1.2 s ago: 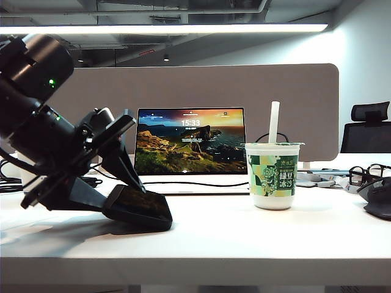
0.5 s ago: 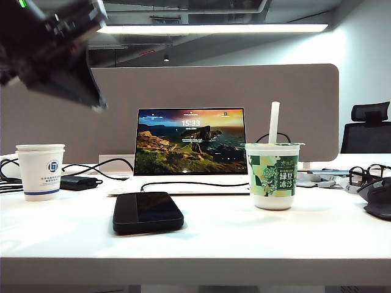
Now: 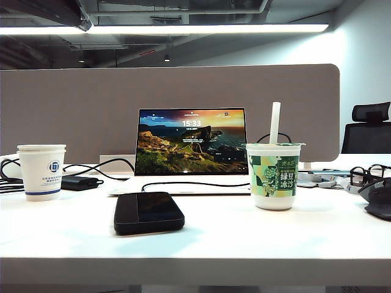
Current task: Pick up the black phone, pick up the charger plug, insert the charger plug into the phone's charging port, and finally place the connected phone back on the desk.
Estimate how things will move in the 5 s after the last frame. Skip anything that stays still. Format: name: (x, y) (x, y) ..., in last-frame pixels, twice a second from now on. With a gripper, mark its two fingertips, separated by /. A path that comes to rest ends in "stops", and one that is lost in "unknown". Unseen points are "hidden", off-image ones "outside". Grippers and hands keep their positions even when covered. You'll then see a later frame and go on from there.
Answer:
robot's left gripper: (85, 26)/(86, 25) (67, 20)/(67, 19) (35, 95)/(35, 95) (27, 73)/(28, 72) outside outside outside outside outside stops

